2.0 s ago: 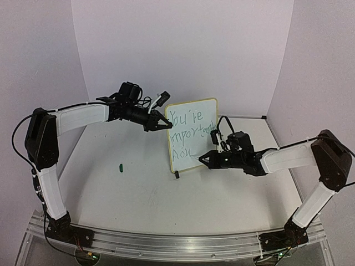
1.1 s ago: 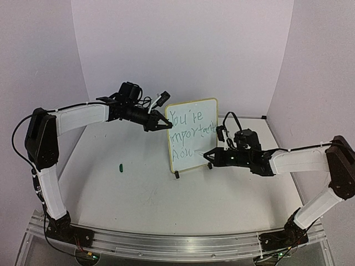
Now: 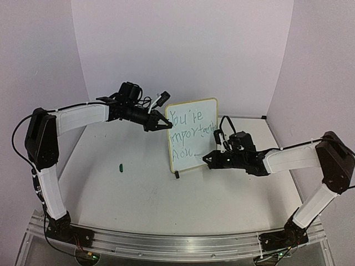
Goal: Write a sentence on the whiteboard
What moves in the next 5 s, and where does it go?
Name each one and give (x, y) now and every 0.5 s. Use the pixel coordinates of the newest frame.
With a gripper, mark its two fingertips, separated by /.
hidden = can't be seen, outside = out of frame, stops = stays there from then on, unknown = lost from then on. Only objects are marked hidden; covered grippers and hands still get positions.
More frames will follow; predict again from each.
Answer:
white marker pen: (205, 160) (208, 153) (214, 148) (219, 144) (220, 144) (220, 144) (221, 141) (221, 141) (221, 144) stops
left gripper: (172, 127)/(172, 124) (172, 130)/(172, 126) (172, 137)/(172, 134) (170, 144)/(170, 140) (166, 146)/(166, 142) (165, 135)/(165, 132) (150, 136)/(150, 132) (126, 152)/(126, 150) (123, 166)/(124, 163) (120, 167)/(123, 165) (118, 168)/(122, 167)
right gripper: (202, 160)/(203, 157) (205, 153)/(206, 151) (211, 148)/(212, 145) (216, 144)/(217, 141) (217, 144)/(218, 141) (217, 144)/(218, 141) (219, 141)/(219, 139) (219, 141)/(219, 139) (219, 144)/(220, 141) stops

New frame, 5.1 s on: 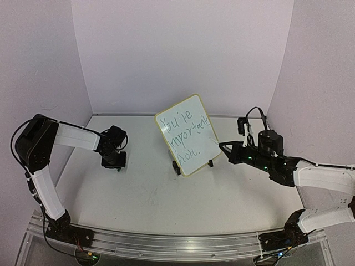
white marker pen: (221, 146) (190, 163) (162, 174) (149, 178) (146, 176) (144, 176) (145, 175) (145, 175) (144, 174) stops
green marker cap: (119, 168) (124, 173) (132, 171) (134, 165) stops
left gripper: (118, 168)/(121, 167) (124, 172)/(126, 169) (132, 170)/(133, 168) (133, 164)/(134, 161) stops
right gripper: (219, 146)/(219, 144) (188, 163)/(189, 160) (159, 175)/(162, 172) (148, 178)/(151, 176) (145, 177)/(148, 175) (143, 177)/(146, 174) (144, 176)/(146, 173) (143, 176)/(146, 173) (143, 176)/(146, 173) stops

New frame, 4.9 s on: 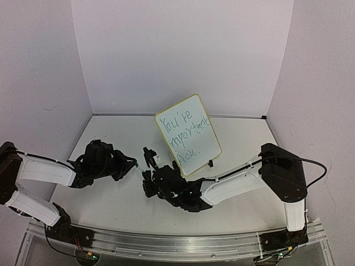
white marker pen: (143, 173) (143, 171) (142, 169) (141, 167) (141, 166) (144, 163) (157, 154) (165, 148) (164, 146) stops
green marker cap: (136, 164) (136, 162) (136, 159) (136, 158) (136, 156) (137, 153) (145, 145) (149, 140) (147, 138) (146, 138) (145, 136)
left gripper: (135, 163)/(136, 160) (135, 161)/(136, 158) (135, 159)/(136, 156) (135, 158)/(136, 154) (135, 157)/(136, 153) (136, 154)/(137, 149) (142, 144)/(143, 139) (146, 137)/(146, 133) (145, 136)/(145, 132) (145, 135)/(145, 131) (145, 133)/(145, 128)
right gripper: (142, 174)/(145, 171) (141, 171)/(144, 169) (140, 169)/(144, 168) (139, 167)/(143, 166) (138, 165)/(142, 164) (141, 162)/(145, 161) (154, 154)/(156, 151) (161, 149)/(162, 145) (160, 146)/(161, 142) (160, 145)/(160, 142) (159, 143)/(160, 140)

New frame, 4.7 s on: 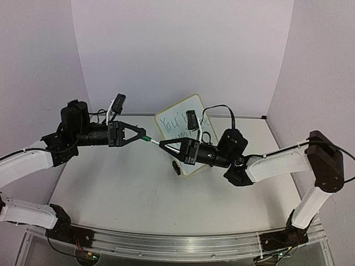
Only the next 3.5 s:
white marker pen: (163, 145) (164, 141) (158, 154) (152, 167) (150, 178) (154, 180) stops
green marker cap: (145, 138) (145, 134) (143, 145) (140, 157) (140, 168) (144, 171) stops
left gripper: (145, 135)/(145, 130) (145, 131)/(145, 126) (142, 143)/(143, 138) (139, 155)/(141, 152) (137, 164)/(142, 161) (127, 153)/(133, 150) (105, 140)/(105, 130) (91, 136)/(87, 121)
right gripper: (159, 146)/(160, 142) (159, 141)/(160, 137) (173, 146)/(171, 140) (188, 152)/(184, 142) (208, 152)/(203, 140) (235, 144)/(233, 134) (254, 145)/(252, 134) (260, 149)/(259, 135)

